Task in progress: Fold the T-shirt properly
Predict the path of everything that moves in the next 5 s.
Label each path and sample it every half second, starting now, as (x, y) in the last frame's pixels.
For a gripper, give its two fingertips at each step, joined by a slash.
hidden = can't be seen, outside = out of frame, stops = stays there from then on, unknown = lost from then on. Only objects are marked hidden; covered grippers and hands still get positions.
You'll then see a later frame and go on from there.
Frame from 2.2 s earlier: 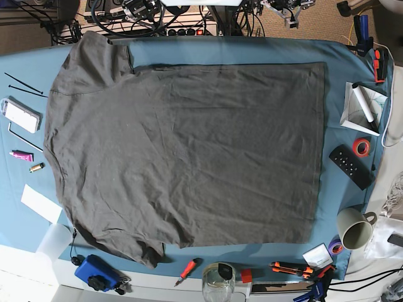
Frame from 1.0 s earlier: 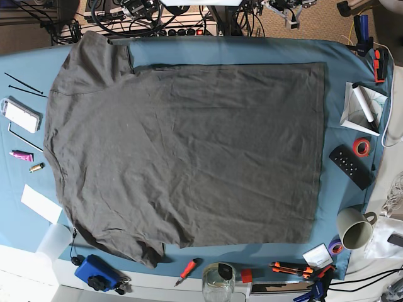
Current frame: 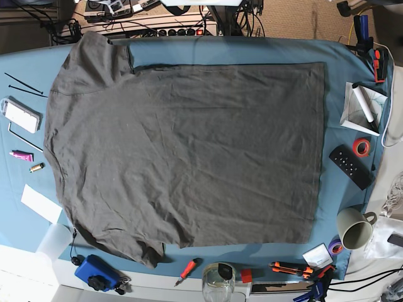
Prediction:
robot's left gripper: outside outside (324, 13)/(323, 13) (324, 14)/(323, 14) (324, 15)/(323, 15) (324, 15)/(323, 15) (338, 28)/(329, 28) (335, 47)/(318, 46) (342, 70)/(323, 69) (320, 72)/(304, 74) (316, 74)/(301, 77)
robot's right gripper: outside (78, 17)/(78, 17) (69, 54)/(68, 54) (85, 65)/(84, 65) (54, 63)/(53, 63) (51, 58)/(49, 58) (61, 64)/(50, 61) (60, 63)/(49, 60) stops

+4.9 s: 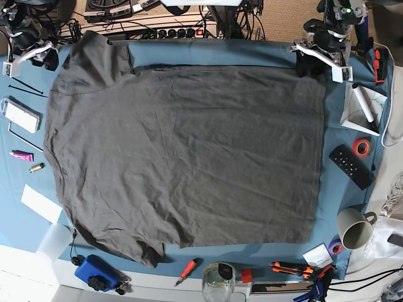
dark grey T-shirt: (180, 153) (180, 153) (180, 153) (180, 153) (180, 153) (180, 153) (180, 153) (180, 153) (180, 153) (180, 150) (179, 144)
robot's left gripper: (317, 73)/(302, 76) (315, 74)/(301, 77) (315, 75)/(300, 77) (311, 78)/(307, 79) (327, 85)/(305, 87) (330, 79)/(312, 84) (318, 79)/(307, 83) (318, 79)/(307, 83) (318, 79)/(307, 83) (310, 81)/(309, 82) (325, 80)/(324, 80)
robot's right gripper: (59, 62)/(47, 59) (59, 62)/(47, 59) (59, 62)/(47, 59) (59, 62)/(47, 59) (58, 62)/(46, 59) (57, 61)/(45, 58) (59, 54)/(49, 50) (71, 60)/(62, 57) (99, 61)/(91, 59) (97, 56)/(96, 56) (84, 62)/(83, 62)

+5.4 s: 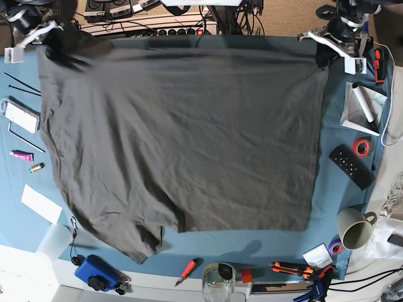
dark grey T-shirt: (179, 140) (179, 123) (178, 128) (178, 135) (178, 142) (178, 148) (178, 150) (178, 152) stops
robot's left gripper: (324, 68)/(323, 68) (329, 40)/(327, 40) (330, 56)/(329, 56) (334, 65)/(333, 65) (337, 86)/(335, 87) (322, 103)/(321, 103) (321, 113)/(320, 113) (320, 129)/(319, 129) (313, 139)/(311, 139) (316, 146)/(306, 146) (323, 144)/(303, 145)
robot's right gripper: (62, 48)/(62, 48) (58, 32)/(58, 32) (55, 47)/(54, 47) (56, 63)/(55, 63) (63, 86)/(63, 86) (60, 94)/(60, 94) (58, 100)/(58, 100) (70, 116)/(70, 116) (75, 129)/(75, 129) (80, 140)/(71, 139) (78, 136)/(68, 135)

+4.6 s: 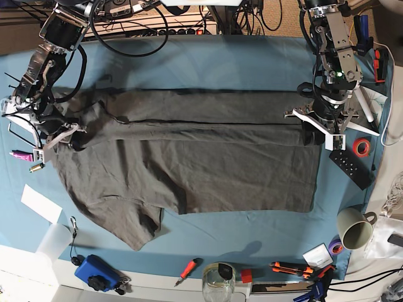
robot's left gripper: (316, 145)/(306, 146) (323, 145)/(303, 145) (323, 145)/(303, 145) (325, 148)/(304, 149) (322, 141)/(301, 141) (318, 129)/(298, 129) (318, 129)/(298, 129) (318, 129)/(298, 129) (319, 131)/(299, 131) (320, 135)/(300, 136) (320, 136)/(300, 136)
robot's right gripper: (82, 139)/(73, 138) (73, 137)/(63, 135) (41, 151)/(32, 147) (50, 165)/(40, 162) (61, 206)/(50, 203) (68, 219)/(56, 218) (75, 192)/(64, 191) (74, 184)/(71, 184) (75, 181)/(74, 181) (58, 190)/(57, 189) (70, 186)/(69, 186)

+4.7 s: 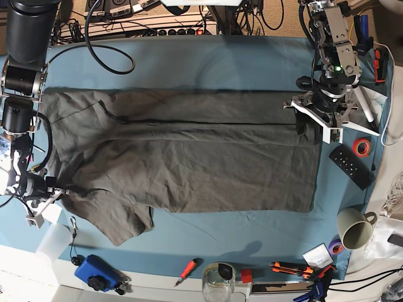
robot's left gripper: (320, 135)/(300, 136) (320, 136)/(300, 136) (320, 136)/(300, 136) (320, 136)/(300, 136) (320, 136)/(300, 136) (320, 142)/(300, 143) (319, 144)/(299, 144) (312, 145)/(292, 144) stops
robot's right gripper: (62, 188)/(61, 188) (74, 175)/(73, 175) (77, 162)/(76, 163) (81, 155)/(72, 156) (50, 191)/(41, 191) (43, 192)/(34, 189) (40, 202)/(32, 199) (72, 207)/(63, 202) (83, 190)/(75, 185) (98, 194)/(92, 190) (91, 190)/(90, 190)

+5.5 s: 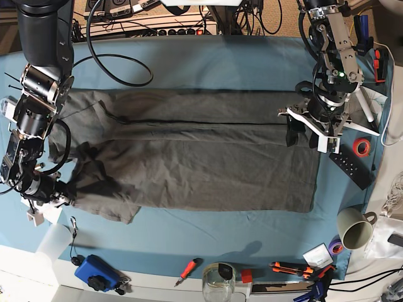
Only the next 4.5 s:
robot's right gripper: (76, 196)/(75, 196) (86, 186)/(85, 186) (91, 184)/(86, 182) (78, 198)/(72, 195) (67, 205)/(59, 200) (88, 193)/(81, 187) (72, 202)/(65, 196) (67, 203)/(60, 198) (72, 200)/(62, 193) (88, 195)/(78, 187)

